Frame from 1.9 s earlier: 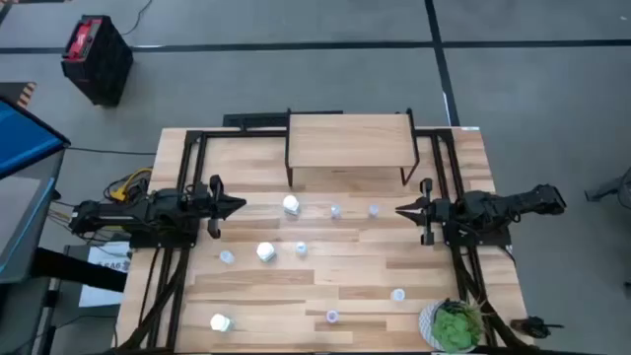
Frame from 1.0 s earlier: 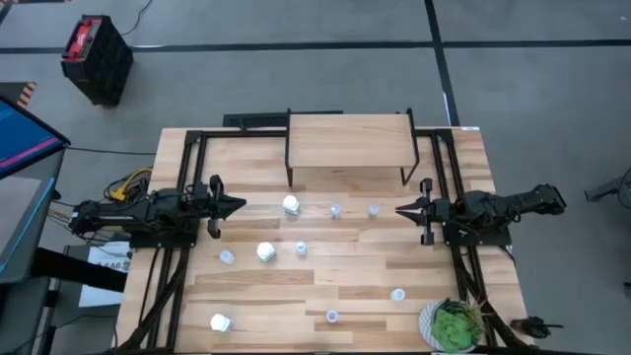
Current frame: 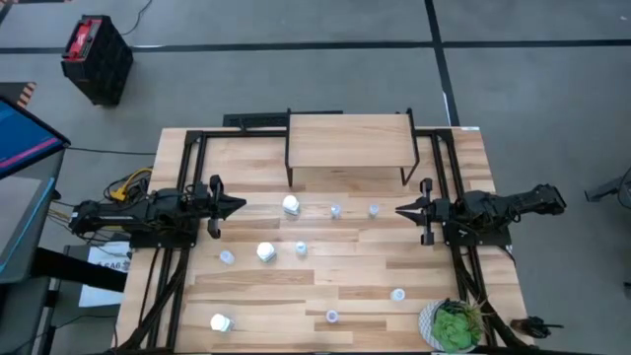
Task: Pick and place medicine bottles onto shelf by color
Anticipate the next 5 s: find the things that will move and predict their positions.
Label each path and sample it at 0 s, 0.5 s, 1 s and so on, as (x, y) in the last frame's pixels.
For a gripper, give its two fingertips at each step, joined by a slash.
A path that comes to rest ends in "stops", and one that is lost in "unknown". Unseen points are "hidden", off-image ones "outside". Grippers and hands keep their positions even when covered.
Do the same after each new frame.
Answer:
robot's left gripper: (247, 202)/(247, 202) (247, 202)/(247, 202) (247, 202)/(247, 202) (246, 195)/(246, 195) (244, 192)/(245, 192) (244, 188)/(245, 196) (233, 176)/(235, 186) (243, 179)/(244, 190) (256, 181)/(259, 191) stops
robot's right gripper: (395, 211)/(395, 208) (395, 211)/(395, 208) (395, 212)/(395, 208) (395, 211)/(395, 207) (401, 205)/(401, 201) (402, 208)/(402, 195) (415, 197)/(415, 181) (402, 185)/(405, 172) (387, 196)/(393, 181) (380, 203)/(385, 190) (373, 214)/(375, 200)

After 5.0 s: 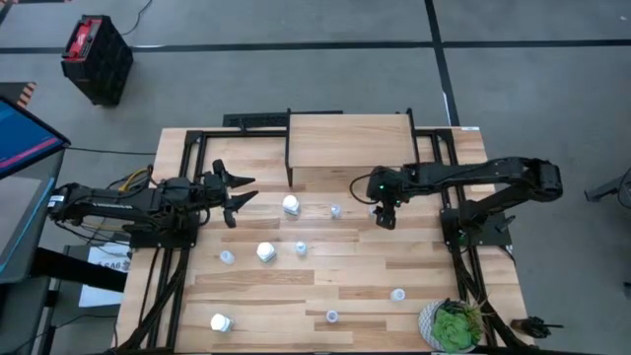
small white medicine bottle: (373, 211) hidden hidden hidden (361, 146) hidden hidden hidden hidden hidden (382, 124)
robot's right gripper: (373, 214)/(375, 200) (371, 217)/(373, 204) (371, 216)/(373, 205) (362, 205)/(364, 197) (358, 150)/(360, 141) (382, 114)/(388, 109) (380, 125)/(386, 120) (377, 126)/(386, 118) (374, 111)/(383, 103) (362, 147)/(365, 136) (376, 184)/(375, 171)

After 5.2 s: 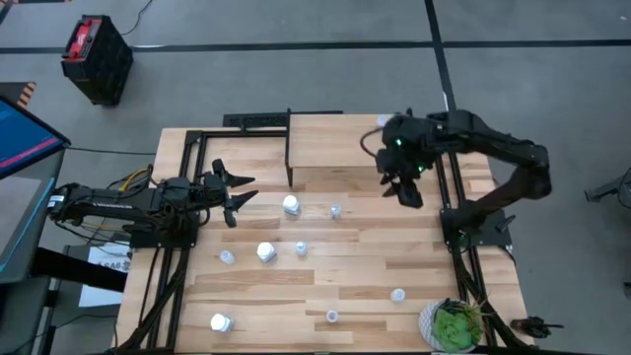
robot's right gripper: (383, 197)/(381, 185) (357, 209)/(357, 198) (342, 213)/(343, 203) (338, 217)/(338, 207) (333, 216)/(333, 204) (334, 218)/(333, 202) (335, 213)/(336, 197) (334, 216)/(336, 200) stops

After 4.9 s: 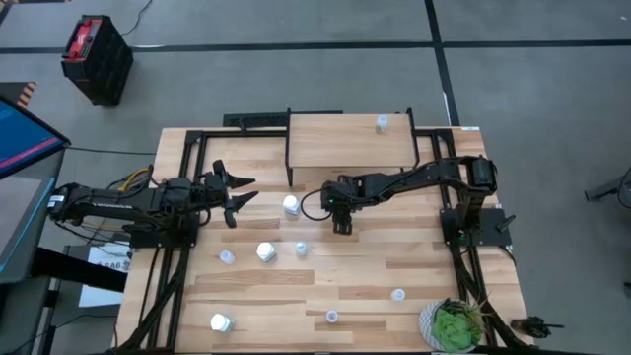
robot's right gripper: (333, 217)/(334, 203) (334, 216)/(335, 208) (345, 201)/(345, 192) (377, 145)/(382, 137) stops

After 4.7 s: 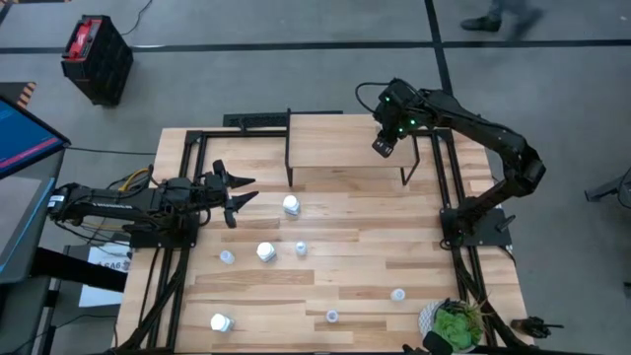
robot's left gripper: (256, 181)/(259, 191) (256, 181)/(259, 191) (256, 181)/(259, 191) (256, 181)/(259, 191) (256, 181)/(259, 191) (258, 187)/(260, 197) (259, 212)/(257, 222) (257, 221)/(254, 232) stops
robot's right gripper: (377, 142)/(383, 133) (377, 142)/(384, 133) (379, 132)/(386, 122) (389, 168)/(394, 156) (393, 213)/(393, 198) (392, 253)/(395, 236) (350, 289)/(352, 272) (332, 332)/(332, 315) (325, 329)/(319, 312) (329, 326)/(324, 310) (335, 325)/(330, 310)

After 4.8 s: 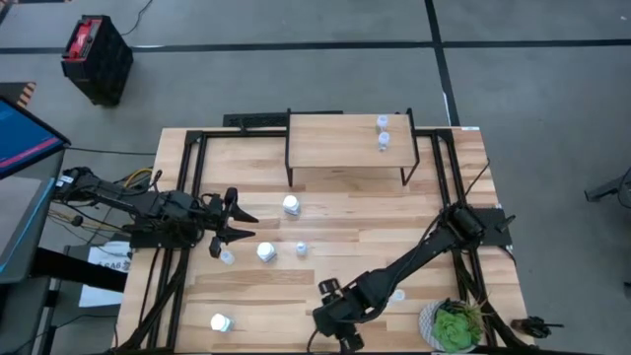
robot's right gripper: (333, 328)/(328, 313) (333, 324)/(328, 309) (333, 325)/(327, 310) (329, 328)/(324, 312) (328, 328)/(323, 313) (325, 328)/(320, 313) (325, 328)/(320, 314) (323, 326)/(320, 317) (322, 323)/(319, 312) (319, 325)/(315, 307) (325, 331)/(321, 314)

